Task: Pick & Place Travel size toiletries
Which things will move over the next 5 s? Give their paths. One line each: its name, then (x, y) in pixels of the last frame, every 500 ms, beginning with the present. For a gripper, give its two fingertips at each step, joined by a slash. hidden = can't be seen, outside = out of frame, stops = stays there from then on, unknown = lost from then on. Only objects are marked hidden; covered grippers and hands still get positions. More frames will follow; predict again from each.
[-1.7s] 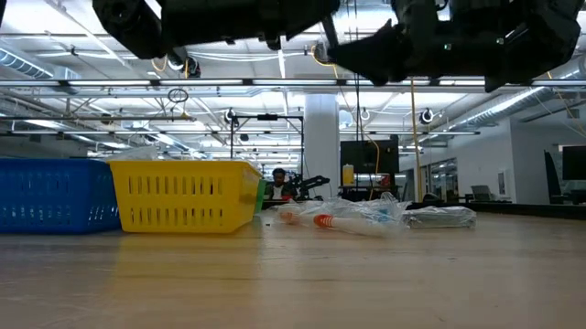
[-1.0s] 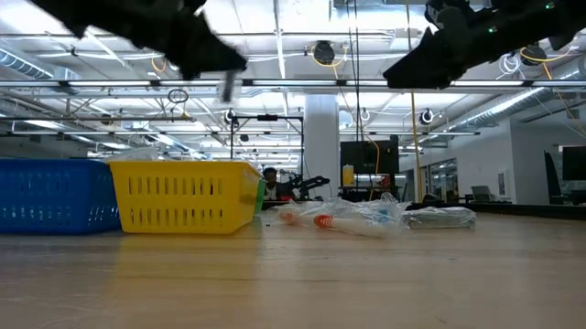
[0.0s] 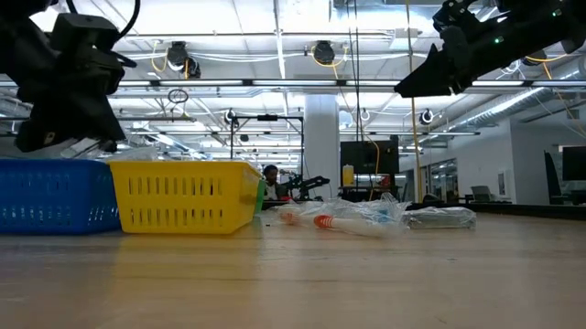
clear-wrapped toiletry packet: (83, 146) (60, 166) (50, 174) hidden hidden hidden hidden hidden hidden hidden hidden
clear-wrapped toiletry packet: (439, 218) (439, 218) (439, 218) (439, 218) (441, 218) (443, 220) (414, 190) (361, 76) (347, 20) (346, 19) (325, 25)
robot's left gripper: (120, 148)/(123, 142) (109, 166)/(117, 154) (112, 160)/(125, 127) (161, 51)/(147, 10) (166, 55)/(154, 21) (172, 64)/(165, 36) (173, 62)/(167, 34) (201, 51)/(201, 32) (253, 33)/(253, 18) (295, 19)/(298, 3) (298, 18)/(301, 3)
robot's right gripper: (398, 86)/(403, 91) (398, 86)/(403, 91) (398, 86)/(403, 91) (401, 104)/(398, 111) (436, 203)/(425, 200) (443, 227)/(433, 223) (421, 209)/(419, 208) (346, 54)/(345, 54) (344, 26)/(343, 26) (344, 21)/(343, 22) (321, 34)/(321, 35)

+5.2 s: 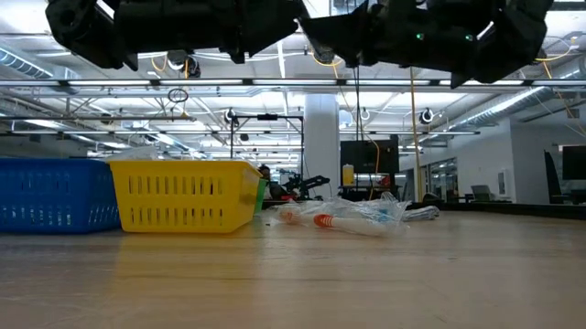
clear-wrapped toiletry packet: (312, 29) (305, 27) (299, 26) (299, 26) (280, 39) (237, 64) (151, 110) (82, 153) (60, 172) hidden hidden
robot's left gripper: (299, 24)/(302, 10) (299, 22)/(302, 10) (299, 18)/(301, 10) (300, 15)/(300, 14) (297, 6)/(297, 5) (244, 51)/(244, 50) (159, 109)/(158, 106) (91, 159)/(91, 152) (87, 172)/(88, 148) (126, 99)/(108, 52) (168, 52)/(161, 23)
robot's right gripper: (305, 29)/(305, 29) (298, 32)/(297, 33) (297, 34)/(297, 35) (297, 37)/(297, 38) (312, 63)/(312, 70) (376, 72)/(375, 80) (404, 57)/(403, 66) (405, 57)/(404, 66) (405, 57)/(404, 66) (399, 80)/(398, 87) (422, 186)/(422, 183)

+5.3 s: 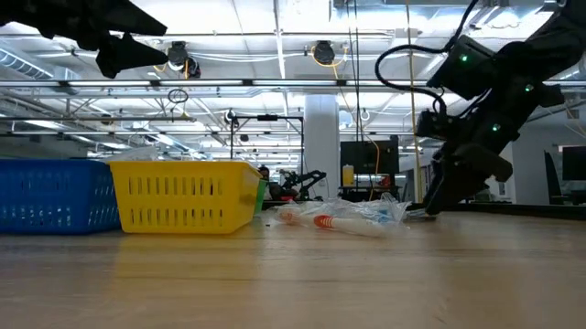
clear-wrapped white toiletry packet: (415, 215) (420, 215) (417, 208) (390, 161) (352, 74) (339, 28) (332, 19) (324, 22) (324, 19) (335, 5) (338, 2)
robot's left gripper: (171, 57)/(168, 32) (171, 59)/(167, 34) (170, 59)/(167, 35) (174, 66)/(173, 42) (219, 71)/(227, 54) (267, 42)/(266, 28) (330, 10)/outside (329, 3)/outside outside outside outside
robot's right gripper: (431, 209)/(427, 205) (439, 222)/(434, 220) (444, 224)/(442, 224) (381, 137)/(380, 138) (348, 74)/(348, 75) (345, 34)/(342, 38) (325, 31)/(321, 35) (319, 22)/(316, 25) (315, 22)/(314, 24) outside/(331, 2) outside

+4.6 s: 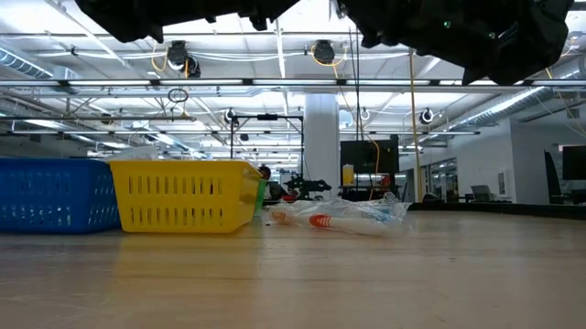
clear-wrapped white toiletry packet: (337, 2) (338, 2) (337, 2) (334, 2) (295, 23) (200, 73) (111, 142) hidden hidden hidden hidden
robot's left gripper: outside outside outside outside outside (212, 56)/(211, 54) (145, 126)/(145, 123) (111, 177)/(113, 174) (111, 180)/(116, 170) (116, 162)/(122, 132) (183, 48)/(178, 19)
robot's right gripper: outside outside outside outside (335, 47)/(334, 55) (371, 62)/(371, 70) (371, 65)/(370, 73) (371, 65)/(370, 73) (371, 65)/(370, 73) (372, 67)/(371, 75) (379, 151)/(385, 151)

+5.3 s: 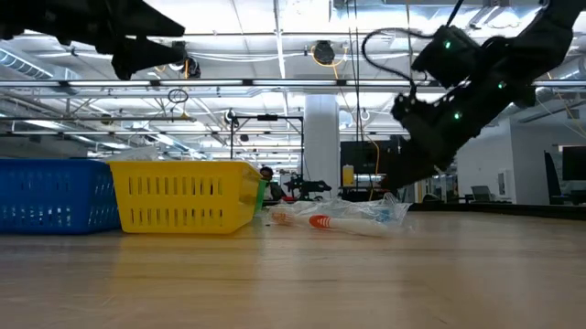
slim toiletry in clear wrapper: (388, 209) (388, 209) (391, 210) (394, 208) (399, 209) (404, 210) (408, 210) (408, 210) (408, 210) (405, 210) (392, 195)
robot's left gripper: (187, 54)/(186, 32) (186, 75)/(190, 56) (186, 76)/(190, 56) (186, 77)/(190, 57) stops
robot's right gripper: (385, 182)/(392, 185) (388, 205)/(395, 207) (409, 214)/(417, 210) (411, 221)/(410, 221) (453, 237)/(454, 236) (438, 225)/(439, 225) (423, 212)/(423, 212) (413, 184)/(416, 186) (409, 204)/(416, 202) (415, 239)/(420, 234) (416, 235)/(417, 234)

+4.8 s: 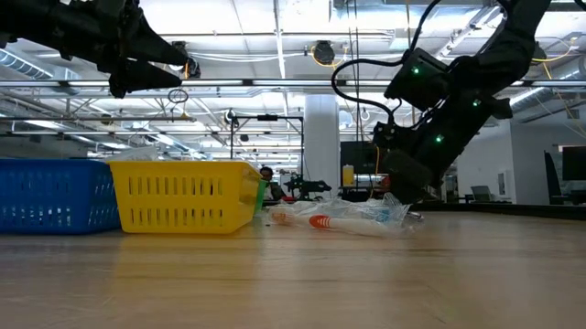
slim toiletry in clear wrapper: (400, 210) (381, 172) (346, 72) (332, 41) (317, 27) (314, 26) (314, 26) (320, 20) (319, 24) (316, 26) (238, 64)
robot's left gripper: (185, 81)/(189, 62) (185, 81)/(189, 61) (210, 73)/(214, 54) (248, 76)/(252, 56) (313, 53)/(319, 33) (333, 43)/(341, 23) (337, 48)/(340, 34) (337, 54)/(341, 38) (338, 49)/(340, 37) (338, 46)/(339, 42) (307, 25)/(307, 21)
robot's right gripper: (421, 241)/(421, 239) (387, 174)/(387, 174) (343, 70)/(342, 71) (329, 24)/(329, 27) (311, 10)/(310, 13) (311, 9)/(310, 12) (313, 5)/(312, 8) outside (313, 5)/(311, 8) (311, 13)/(307, 23) outside/(342, 22)

